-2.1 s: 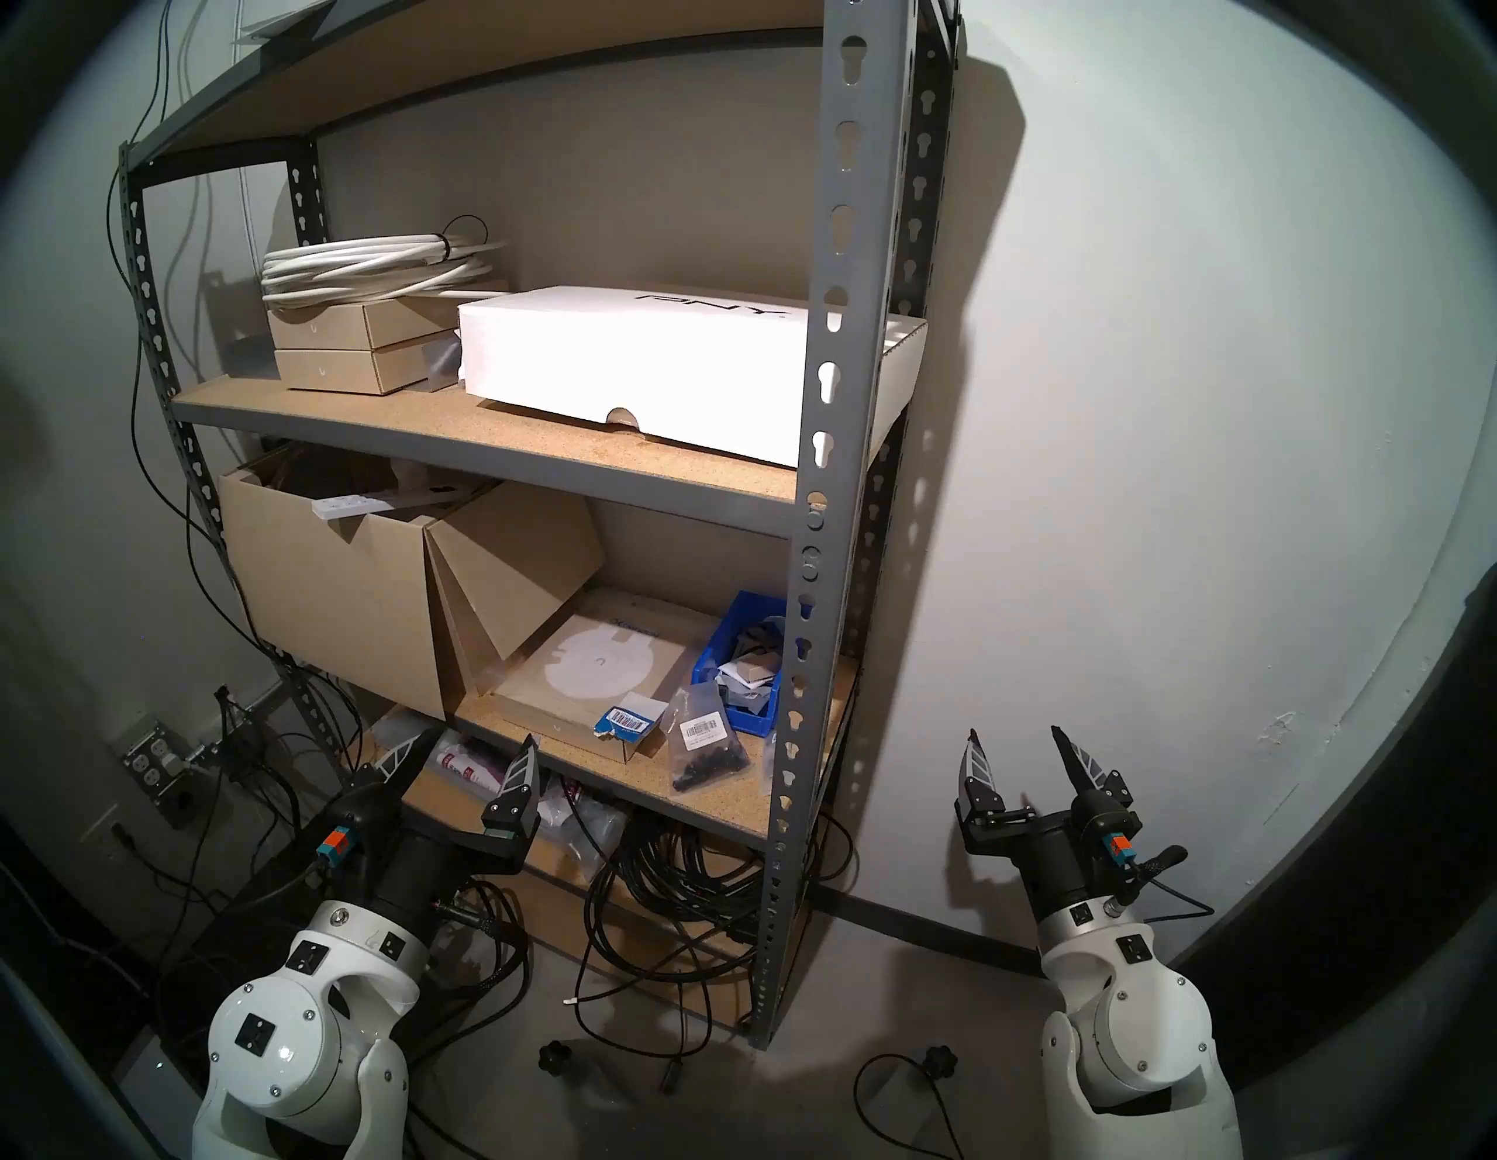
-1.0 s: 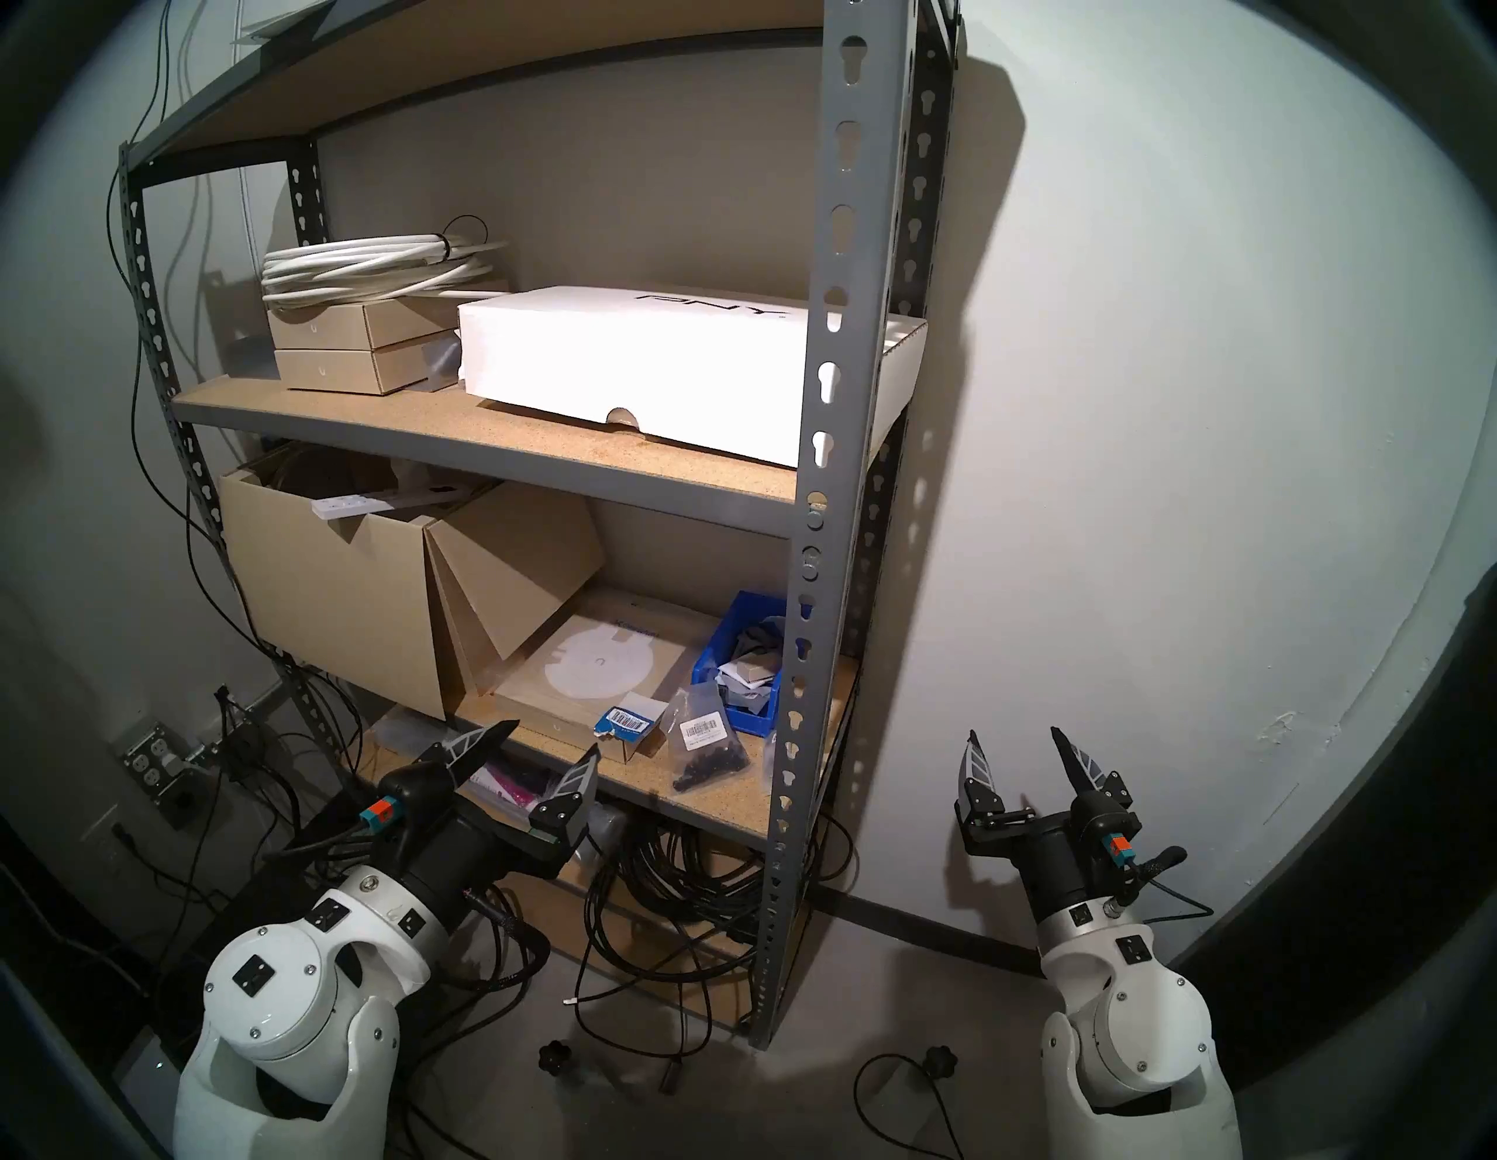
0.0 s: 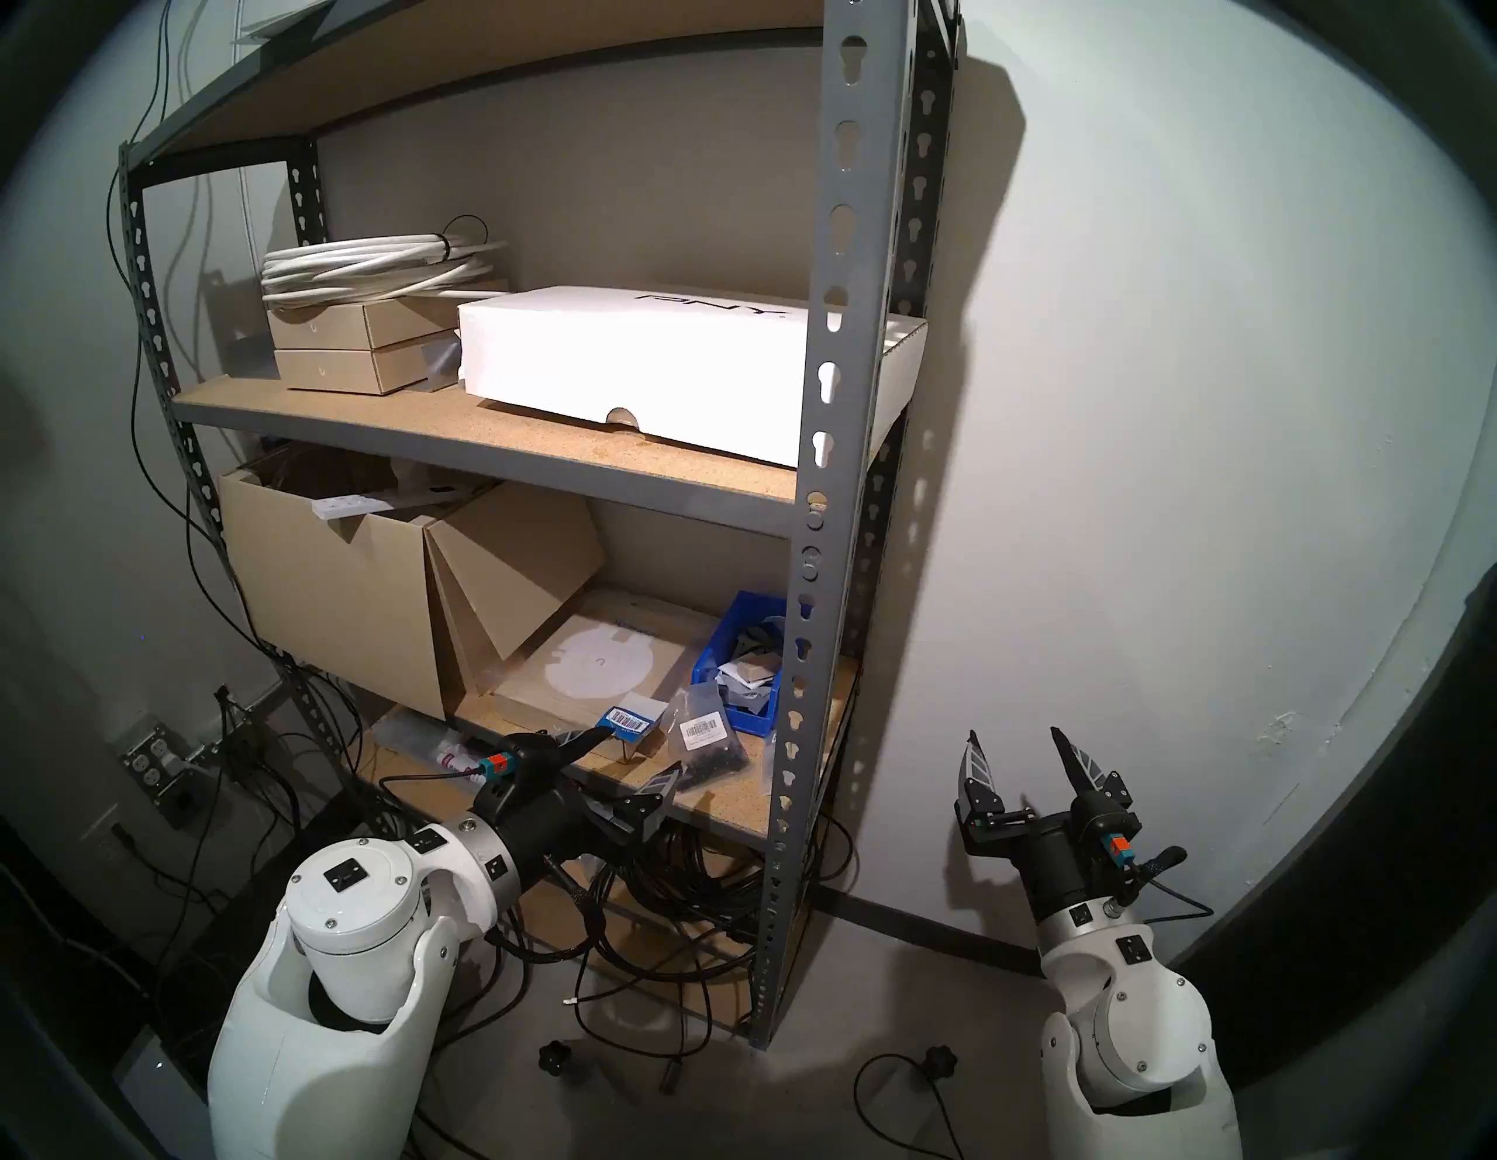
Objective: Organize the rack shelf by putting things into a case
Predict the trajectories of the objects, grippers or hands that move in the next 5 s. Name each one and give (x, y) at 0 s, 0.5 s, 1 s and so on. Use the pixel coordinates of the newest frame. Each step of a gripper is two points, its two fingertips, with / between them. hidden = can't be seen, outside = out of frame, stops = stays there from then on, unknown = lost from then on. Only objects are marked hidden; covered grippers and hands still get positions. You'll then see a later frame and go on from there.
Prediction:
clear labeled bag of black parts: (702, 737) (702, 737) (702, 737) (702, 737) (702, 737) (702, 737) (702, 736) (702, 734) (699, 734) (690, 728) (695, 706)
robot's left gripper: (613, 732)/(677, 766) (619, 724)/(682, 756) (633, 710)/(697, 740) (643, 705)/(706, 733) (649, 712)/(712, 739) (647, 717)/(710, 742) (646, 717)/(708, 740) (656, 721)/(702, 738) (664, 726)/(685, 733) (669, 725)/(671, 725) (672, 705)/(675, 705)

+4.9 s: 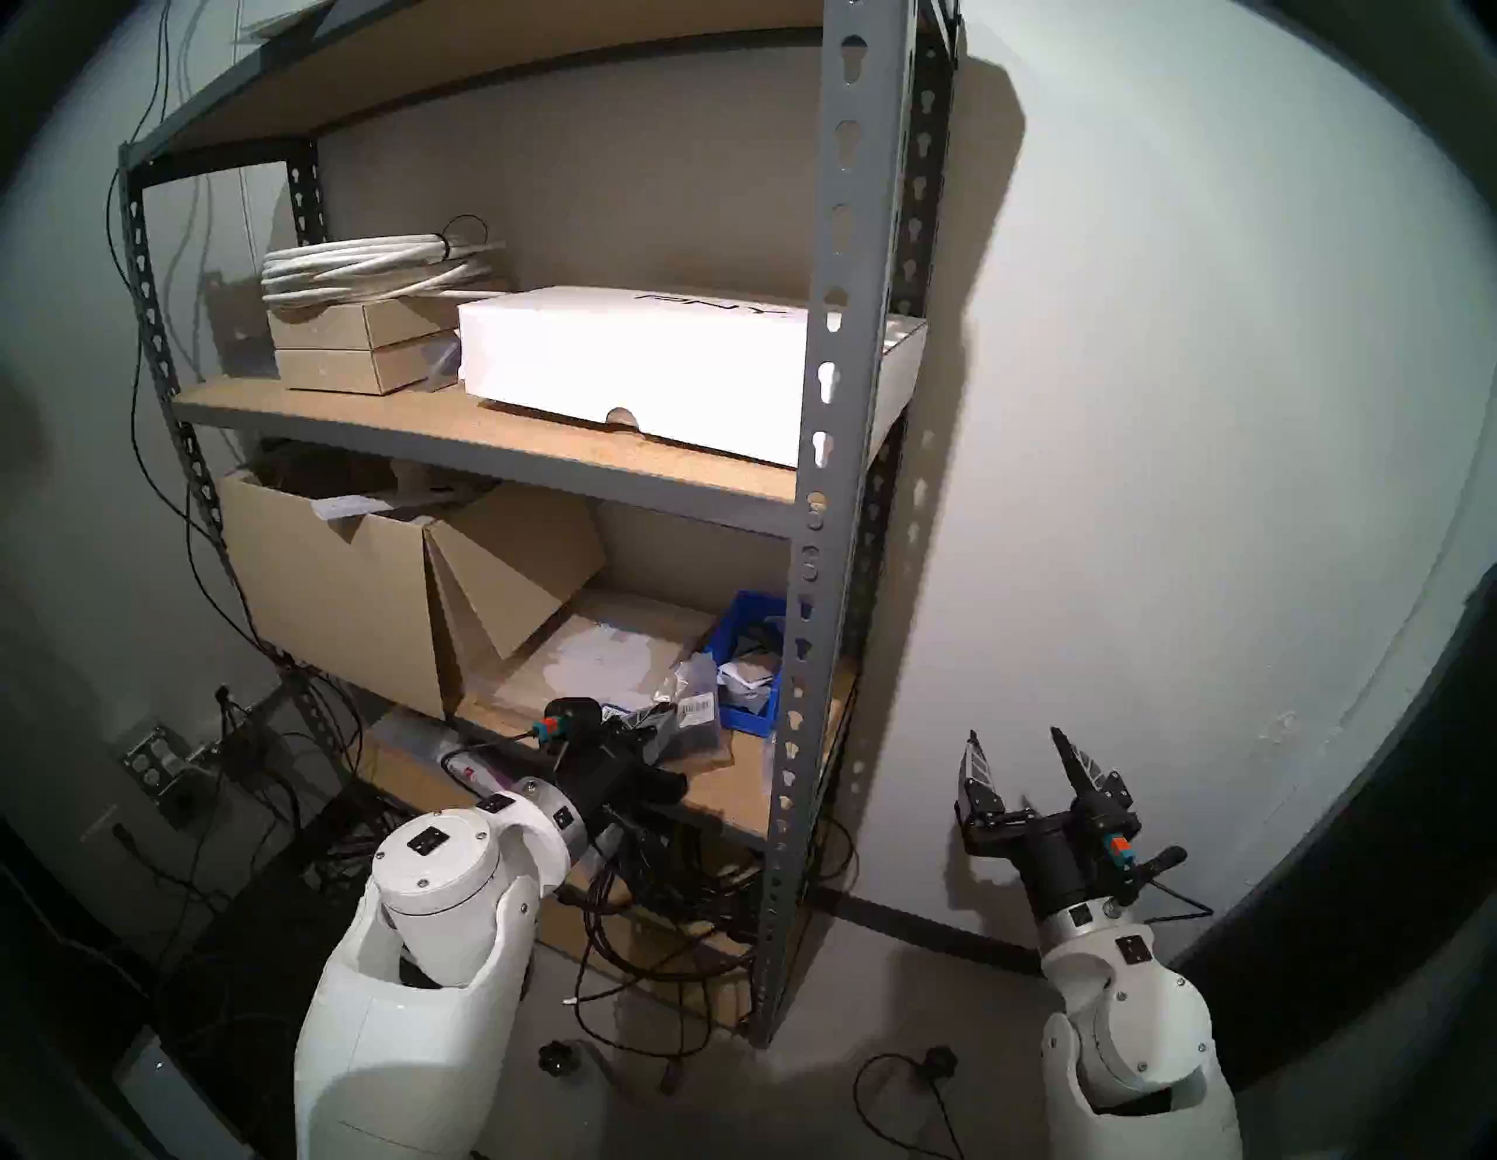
clear labeled bag of black parts: (690, 713) (717, 678) (733, 654) (739, 644) (739, 649) (733, 663) stops
robot's left gripper: (671, 707)/(674, 708) (702, 680)/(705, 680) (727, 650)/(729, 650) (728, 631)/(730, 631) (736, 628)/(738, 629) (719, 618)/(751, 624) (697, 603)/(743, 612) (692, 661)/(728, 672) (699, 715)/(730, 729) (711, 748)/(733, 759) (702, 732)/(749, 757)

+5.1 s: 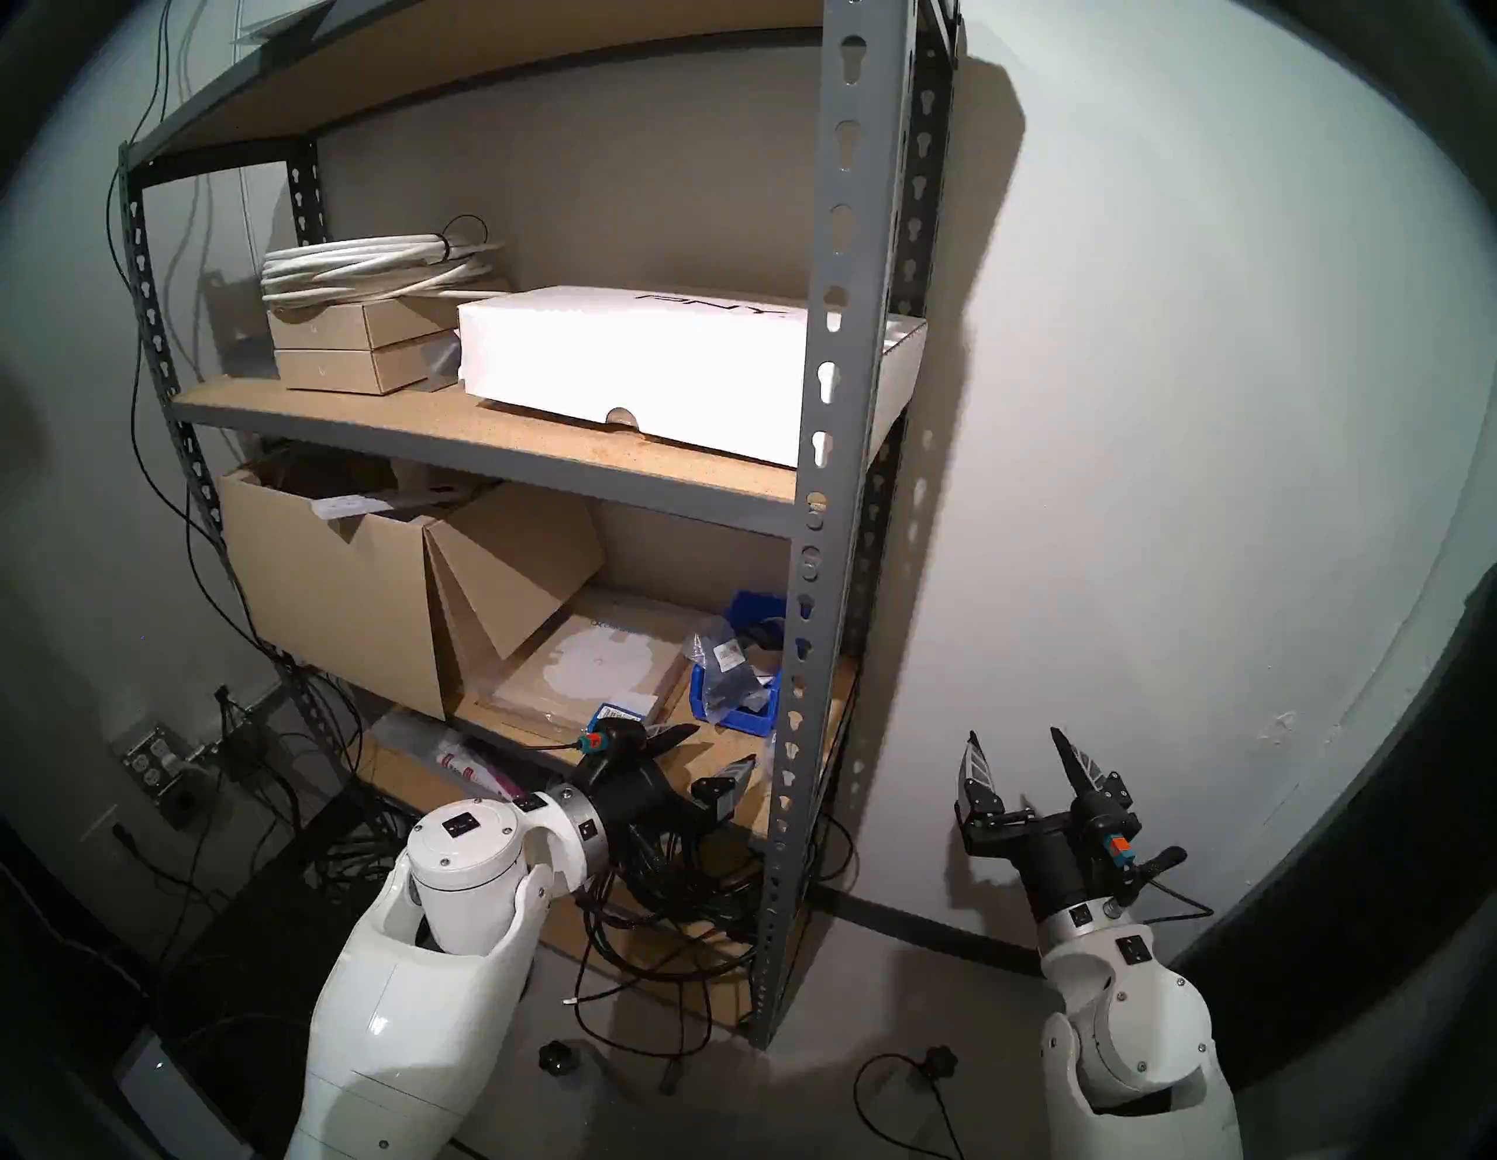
robot's left gripper: (697, 730)/(752, 759) (706, 734)/(760, 765) (738, 755)/(769, 777) (742, 756)/(778, 785) (747, 757)/(776, 782) (750, 757)/(784, 790) (752, 755)/(785, 789) (762, 744)/(795, 777) (766, 757)/(795, 784) (767, 750)/(786, 768) (765, 767)/(769, 770)

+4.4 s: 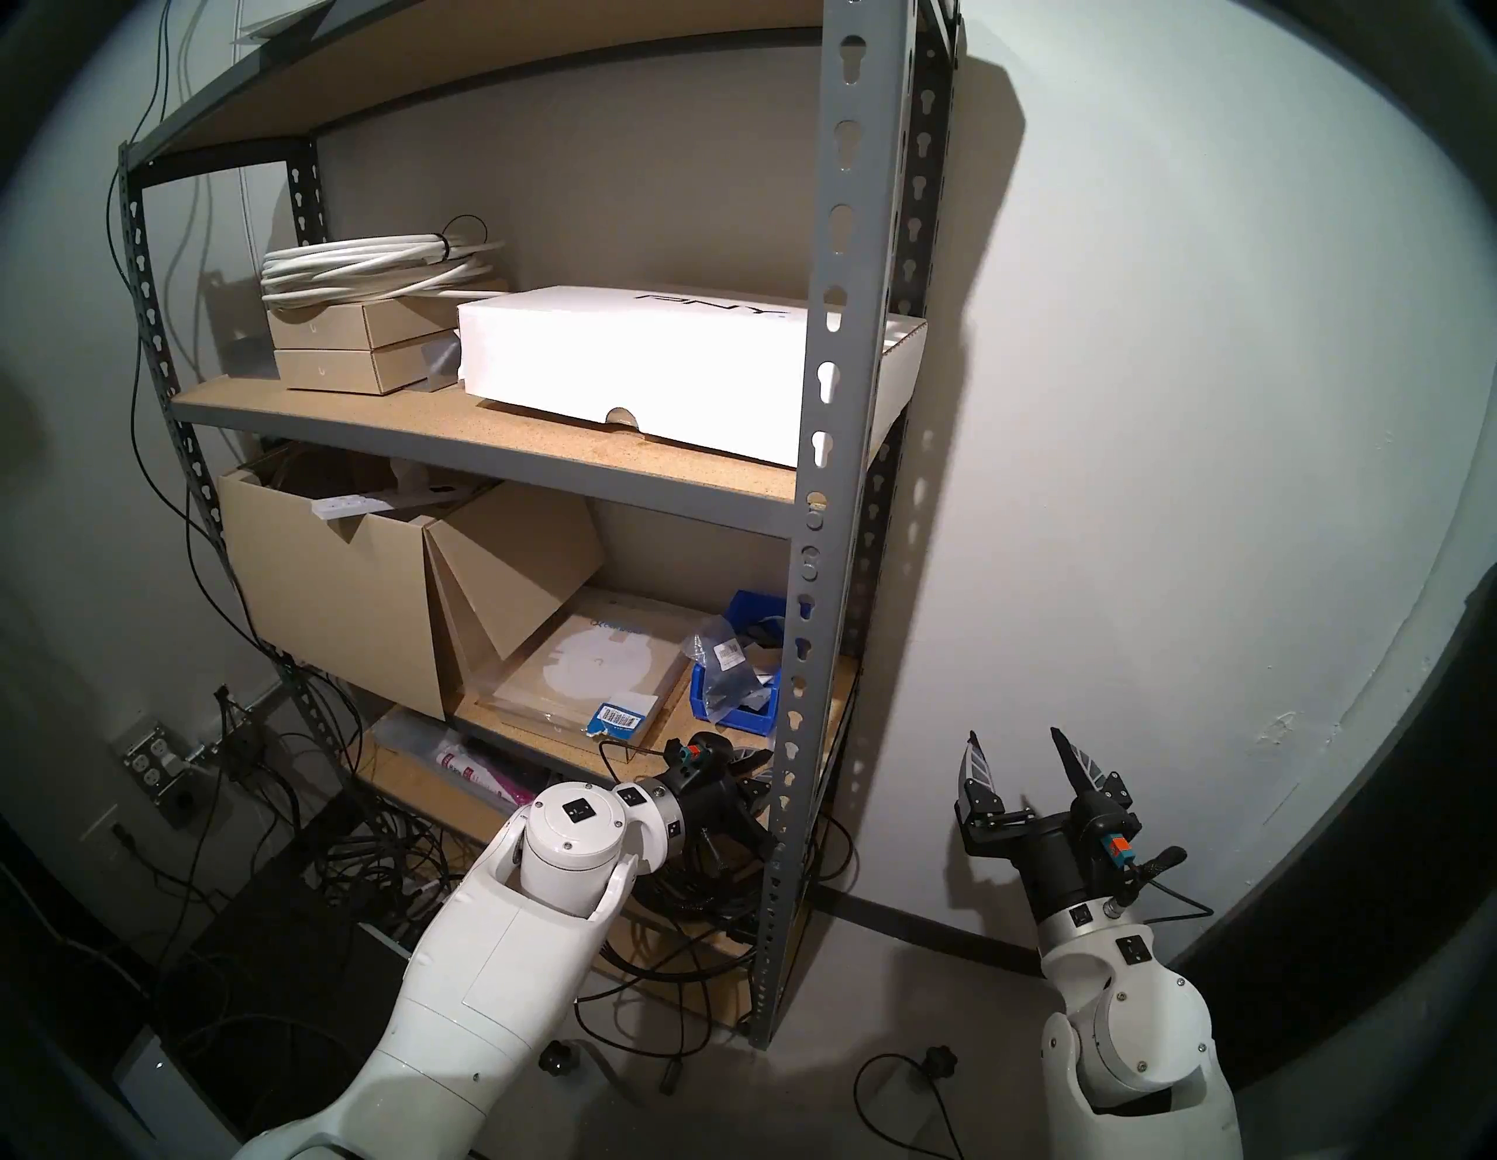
small clear plastic packet: (777, 758) (770, 743) (763, 729) (746, 704) (758, 677) (762, 658) (764, 647) (757, 672) (755, 680) stops
robot's left gripper: (768, 752)/(788, 771) (767, 763)/(772, 768) (752, 744)/(756, 748) (726, 712)/(731, 715) (737, 681)/(741, 684) (747, 662)/(752, 664) (748, 643)/(753, 645) (735, 645)/(761, 658) (698, 623)/(742, 642) (671, 630)/(713, 646) (673, 656)/(704, 669)

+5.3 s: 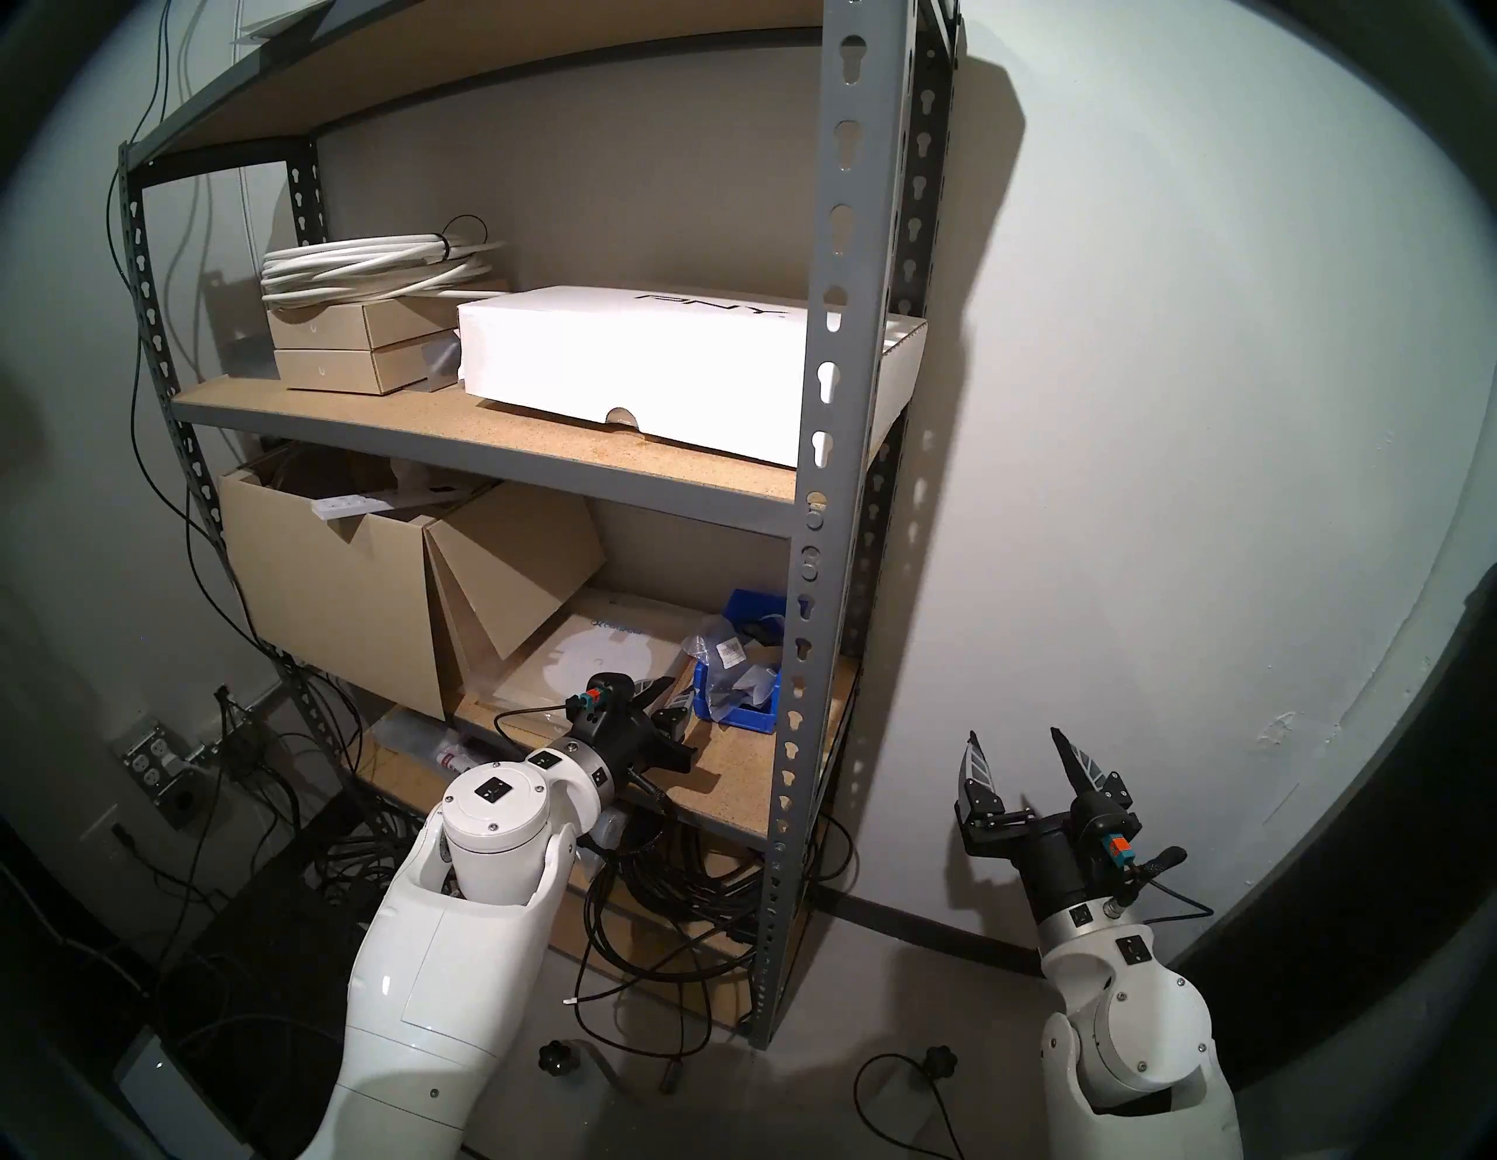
clear labeled bag of black parts: (723, 664) (723, 664) (723, 662) (726, 658) (729, 657) (732, 652) (734, 652) (730, 658) (726, 674) (727, 690) (730, 699)
small clear plastic packet: (753, 685) (753, 685) (753, 685) (753, 683) (753, 683) (753, 683) (753, 683) (750, 690) (747, 707) (749, 724) (753, 734)
blue plastic bin: (748, 662) (748, 662) (748, 662) (748, 662) (748, 662) (748, 662) (748, 662) (746, 667) (742, 684) (743, 699) (746, 709)
robot's left gripper: (669, 679)/(696, 690) (667, 674)/(698, 685) (674, 673)/(709, 685) (676, 661)/(710, 672) (683, 659)/(718, 670) (687, 653)/(720, 664) (702, 660)/(715, 664) (702, 667)/(707, 668) (695, 686)/(700, 687) (696, 707)/(701, 709) (699, 714)/(704, 716)

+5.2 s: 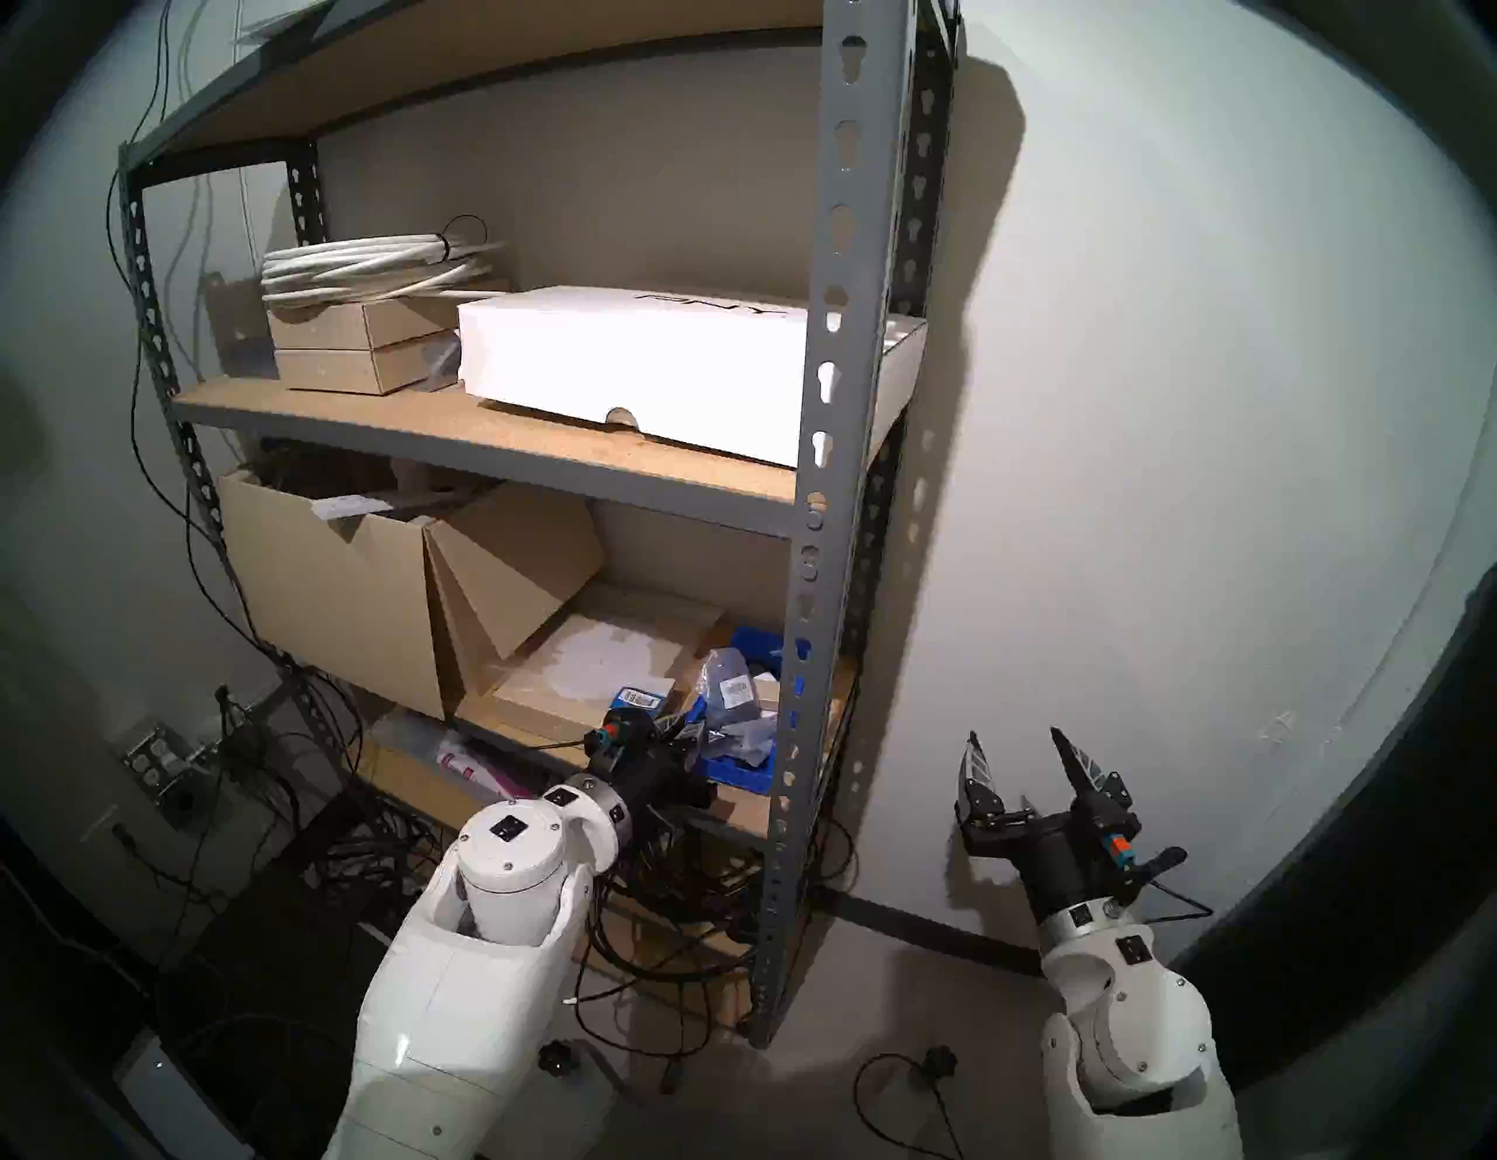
clear labeled bag of black parts: (730, 699) (730, 702) (727, 704) (733, 698) (738, 697) (730, 684) (720, 668) (709, 652) (683, 632) (627, 615) (601, 634)
small clear plastic packet: (753, 734) (753, 737) (751, 739) (753, 735) (753, 736) (745, 724) (735, 708) (725, 692) (699, 669) (641, 652) (615, 669)
blue plastic bin: (746, 709) (746, 711) (744, 711) (746, 709) (750, 711) (743, 698) (733, 682) (723, 667) (704, 643) (650, 632) (622, 648)
robot's left gripper: (695, 715)/(709, 720) (694, 717)/(711, 724) (692, 719)/(718, 728) (700, 709)/(722, 717) (709, 711)/(716, 713) (692, 708)/(698, 709) (691, 696)/(697, 697) (679, 667)/(685, 668) (655, 644)/(661, 645) (599, 630)/(606, 630) (575, 647)/(581, 647)

